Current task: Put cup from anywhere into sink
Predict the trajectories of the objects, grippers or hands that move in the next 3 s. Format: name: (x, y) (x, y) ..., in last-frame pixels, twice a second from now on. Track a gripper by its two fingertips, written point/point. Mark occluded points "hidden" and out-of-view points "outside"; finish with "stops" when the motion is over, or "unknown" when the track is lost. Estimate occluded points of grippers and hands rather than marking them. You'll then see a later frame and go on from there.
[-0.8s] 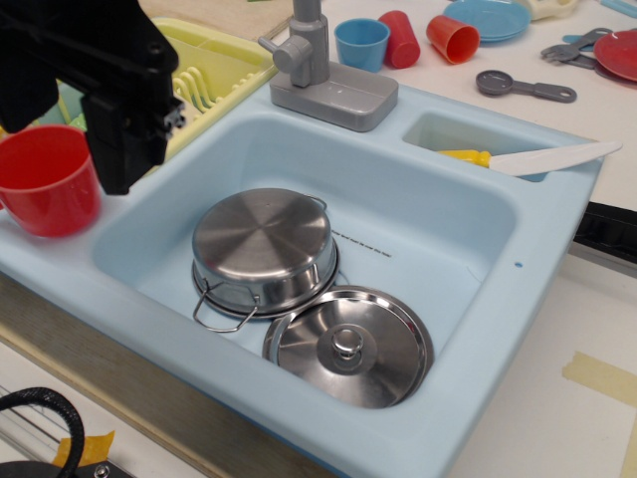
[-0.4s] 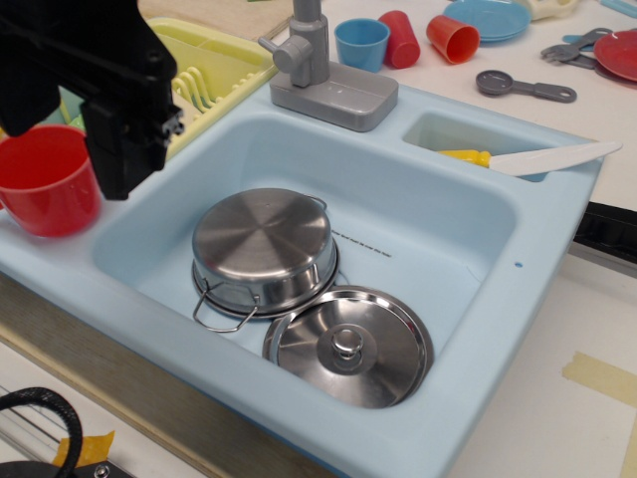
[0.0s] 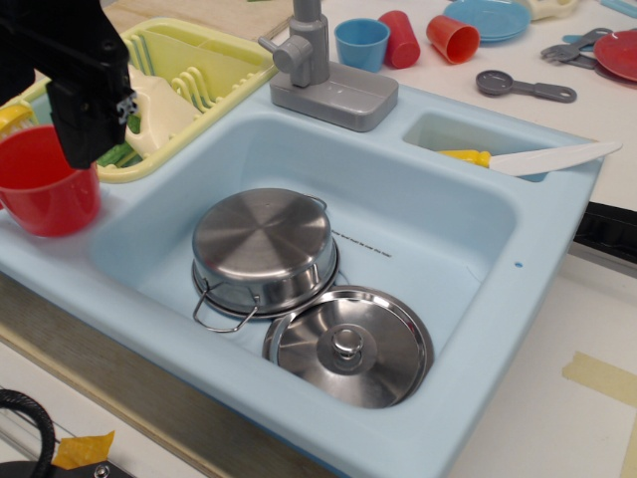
red cup with handle: (46, 181) (46, 181) (46, 181) (54, 156) (118, 118) (260, 101) (333, 185)
black robot gripper: (0, 107)/(80, 167) (7, 145)/(81, 193) (35, 193)/(87, 229) (69, 180)/(101, 204) (147, 151)/(167, 168) (262, 105)/(287, 126) (265, 99)/(308, 130)

